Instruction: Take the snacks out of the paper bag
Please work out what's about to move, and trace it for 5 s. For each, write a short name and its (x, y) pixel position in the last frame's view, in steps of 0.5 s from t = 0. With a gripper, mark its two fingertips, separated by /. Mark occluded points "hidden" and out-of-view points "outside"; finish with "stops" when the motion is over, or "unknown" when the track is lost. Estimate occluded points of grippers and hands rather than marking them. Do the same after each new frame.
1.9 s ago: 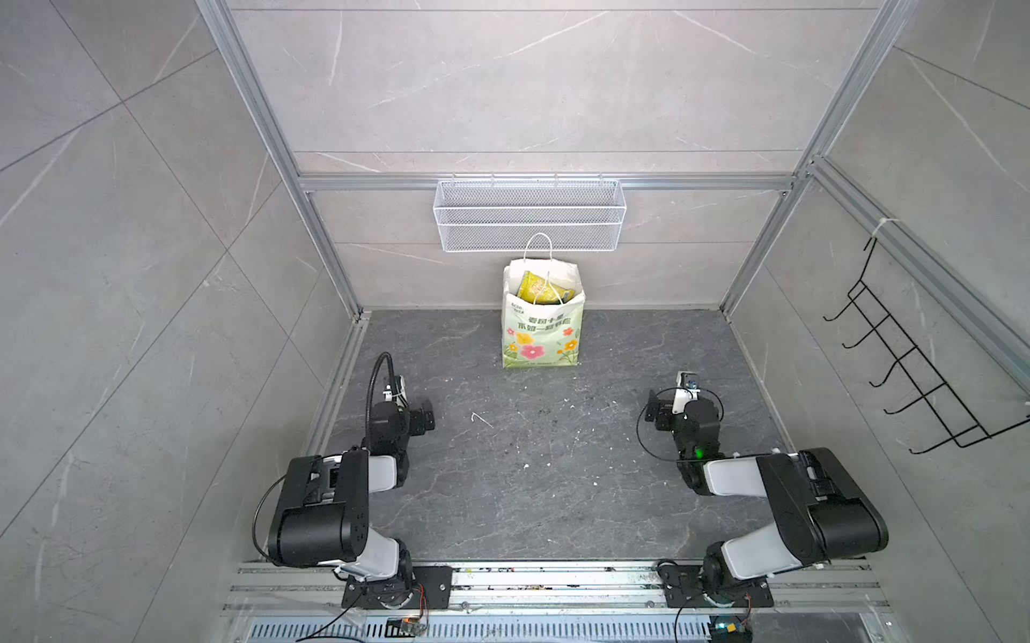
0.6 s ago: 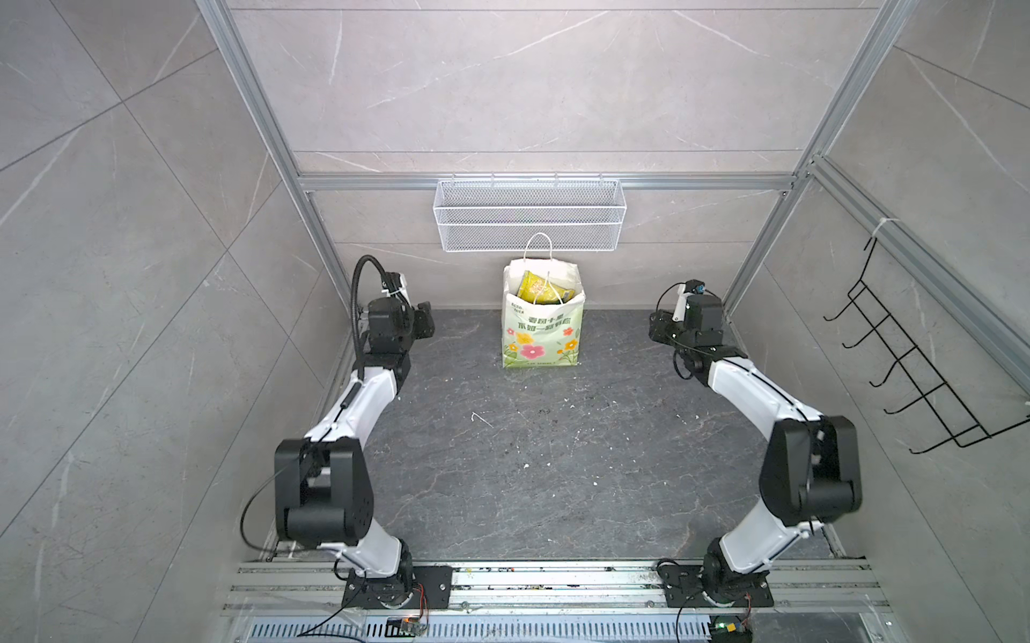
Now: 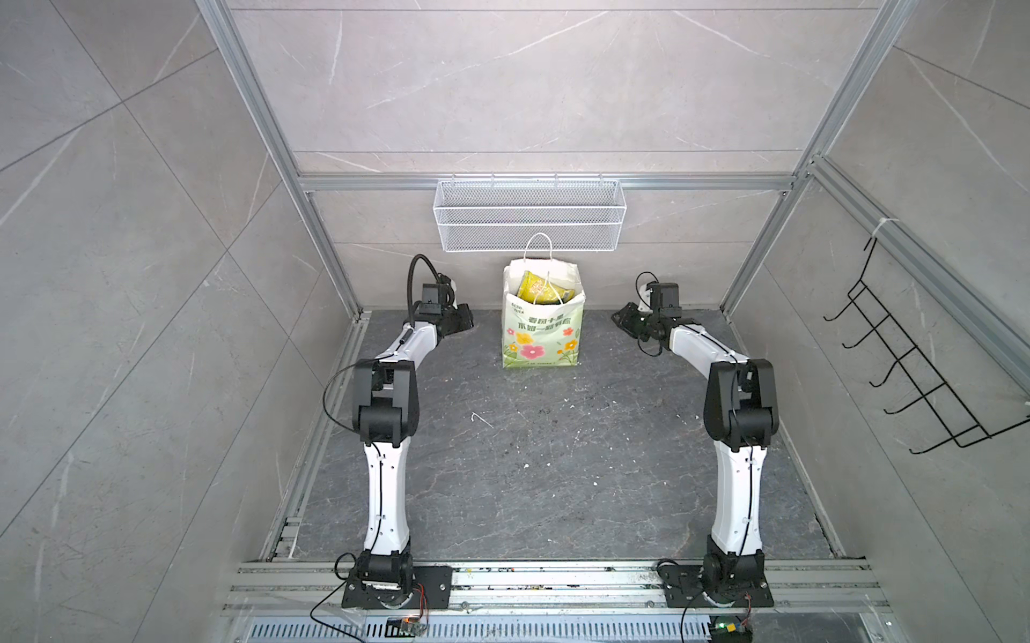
floral paper bag: (542, 315) (542, 315) (542, 315) (525, 323) (519, 339) (526, 355) (543, 366) stops
yellow snack packet: (542, 294) (542, 294) (542, 294) (526, 302) (519, 318) (523, 334) (541, 347) stops
left gripper: (472, 313)/(472, 325) (489, 317)/(488, 326) (494, 322)/(492, 330) (485, 327)/(484, 336) (480, 342)/(480, 352) (489, 360)/(489, 369) (504, 367)/(504, 377) (492, 373)/(491, 383) (483, 382)/(482, 391) (482, 373)/(481, 385) (491, 332)/(488, 348)
right gripper: (612, 315)/(615, 323) (583, 318)/(584, 328) (578, 320)/(579, 330) (563, 327)/(565, 336) (560, 340)/(562, 349) (569, 362)/(571, 371) (587, 374)/(588, 384) (594, 360)/(595, 370) (592, 369)/(594, 379) (584, 371)/(586, 380) (558, 320)/(561, 328)

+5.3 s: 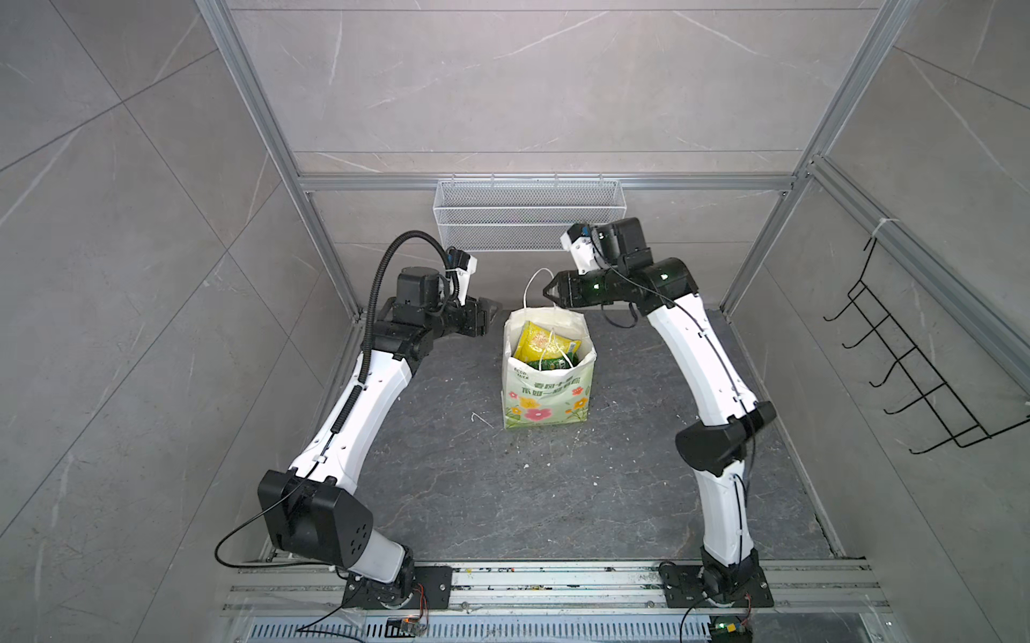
left gripper: (497, 307)/(492, 326) (495, 317)/(492, 332) (496, 326)/(492, 340) (495, 335)/(492, 349) (493, 340)/(491, 355) (493, 344)/(491, 359) (491, 345)/(489, 360) (498, 345)/(494, 359) (527, 348)/(518, 363) (551, 348)/(539, 363) (554, 350)/(542, 364)
right gripper: (542, 289)/(546, 297) (533, 321)/(537, 329) (523, 331)/(529, 340) (523, 334)/(529, 342) (526, 333)/(531, 341) (529, 317)/(534, 326) (524, 334)/(532, 345) (523, 339)/(534, 354) (535, 330)/(526, 349) (559, 296)/(551, 310) (567, 283)/(572, 293)

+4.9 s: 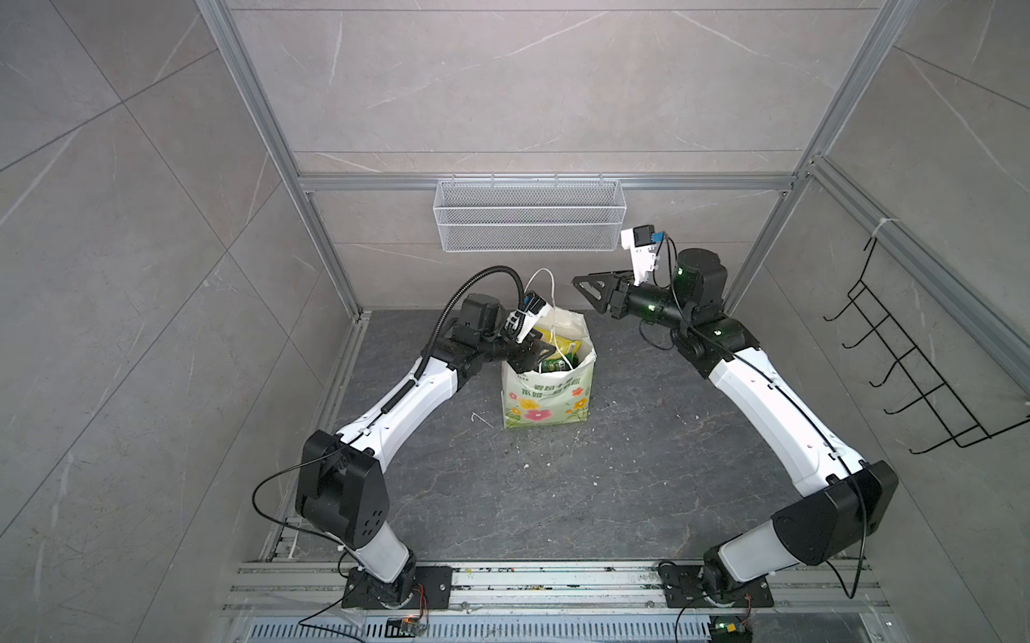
left gripper: (557, 346)/(544, 360) (548, 361)/(535, 377) (536, 370)/(525, 385) (524, 378)/(515, 393) (513, 386)/(507, 400) (513, 386)/(507, 401) (512, 387)/(505, 402) (519, 385)/(510, 400) (537, 375)/(524, 392) (549, 363)/(536, 380) (561, 351)/(548, 369)
right gripper: (571, 280)/(576, 289) (555, 293)/(560, 303) (543, 307)/(549, 316) (532, 320)/(538, 329) (523, 332)/(530, 342) (522, 338)/(532, 346) (525, 328)/(532, 335) (528, 319)/(533, 328) (524, 329)/(531, 339) (524, 323)/(531, 335) (523, 317)/(531, 330)

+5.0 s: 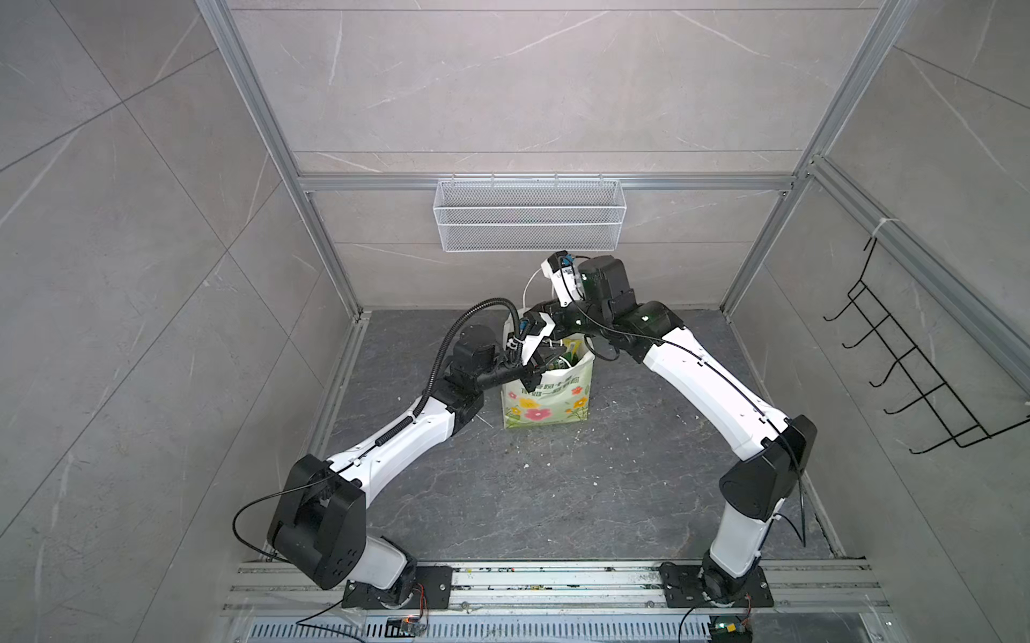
left gripper: (562, 350)/(549, 368) (564, 355)/(551, 371) (568, 366)/(556, 377) (572, 373)/(561, 383) (571, 376)/(564, 383) (566, 379)/(562, 383) (559, 382)/(556, 385) stops
right gripper: (523, 317)/(531, 330) (534, 295)/(539, 306) (533, 297)/(538, 308) (528, 325)/(537, 335) (526, 345)/(534, 352) (528, 342)/(534, 348) (540, 319)/(546, 329) (540, 322)/(547, 331) (528, 340)/(537, 348) (532, 331)/(539, 340) (548, 310)/(552, 323)

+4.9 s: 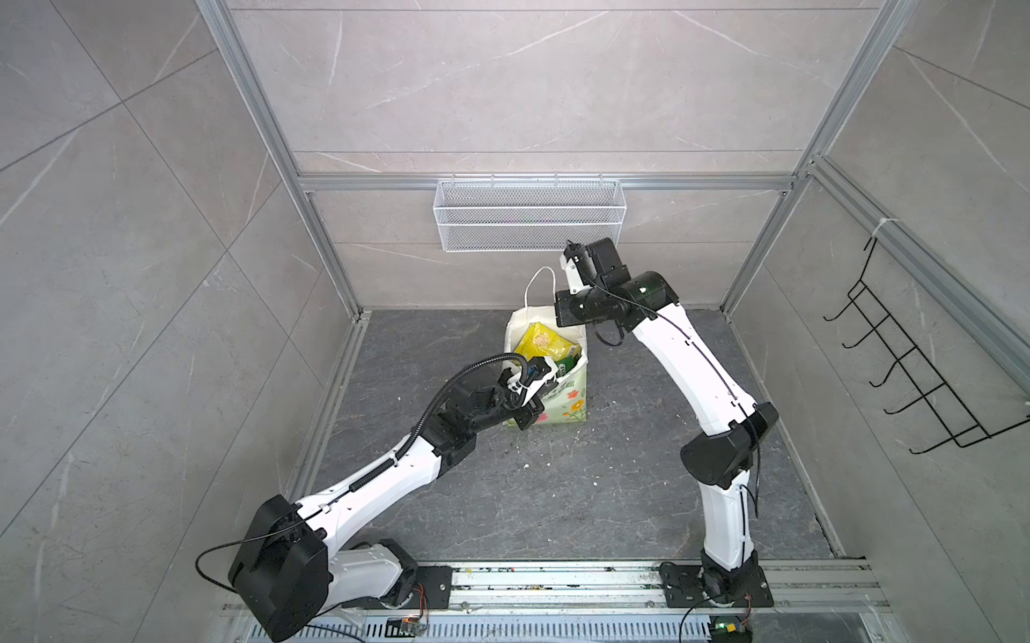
yellow snack packet: (546, 349) (546, 349) (546, 349) (547, 349) (548, 349) (549, 349) (550, 349) (550, 349) (550, 339) (554, 325) (605, 278)
right gripper: (555, 307)/(558, 320) (526, 324)/(533, 335) (524, 340)/(535, 350) (529, 338)/(538, 347) (530, 338)/(538, 347) (528, 339)/(537, 349) (526, 339)/(536, 350) (530, 344)/(534, 349) (533, 330)/(536, 334) (539, 317)/(542, 322) (603, 257)/(605, 262)

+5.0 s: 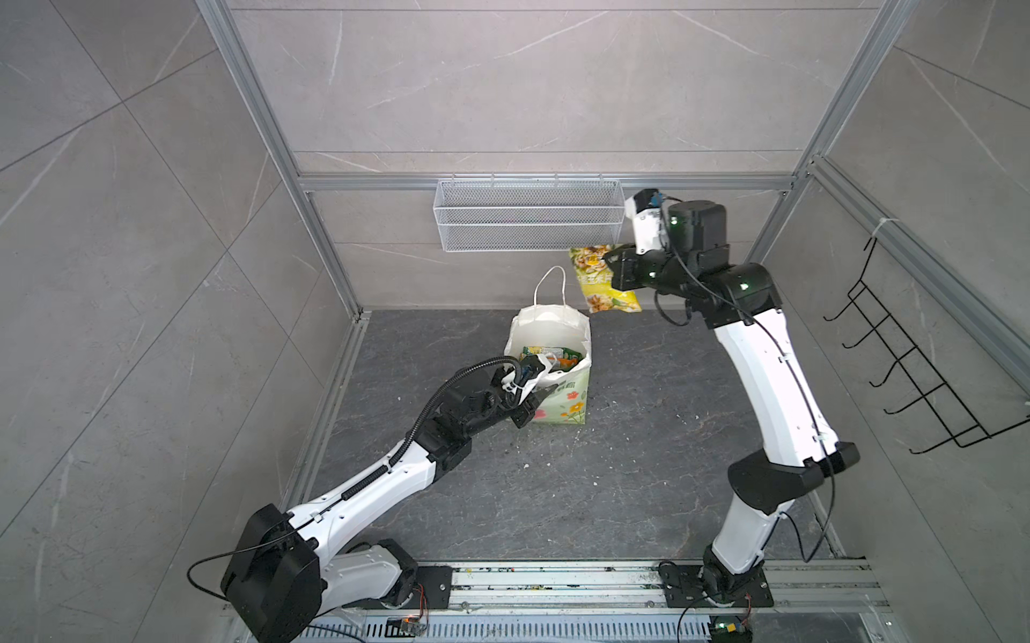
yellow snack packet: (605, 278) (625, 333) (626, 358) (620, 364) (624, 369) stops
left gripper: (554, 384)/(550, 387) (546, 380)/(558, 390) (538, 384)/(557, 398) (529, 390)/(548, 406) (525, 390)/(543, 406) (508, 374)/(528, 393) (477, 344)/(502, 371) (466, 318)/(488, 341) (492, 298)/(503, 316) (523, 307)/(536, 316) (533, 318)/(544, 323)
right gripper: (603, 257)/(605, 262) (625, 312)/(627, 316) (626, 337)/(629, 340) (622, 338)/(628, 343) (621, 335)/(626, 347) (613, 340)/(617, 356) (611, 351)/(615, 366) (608, 309)/(612, 323) (577, 316)/(586, 329) (570, 334)/(581, 347) (558, 339)/(570, 354)

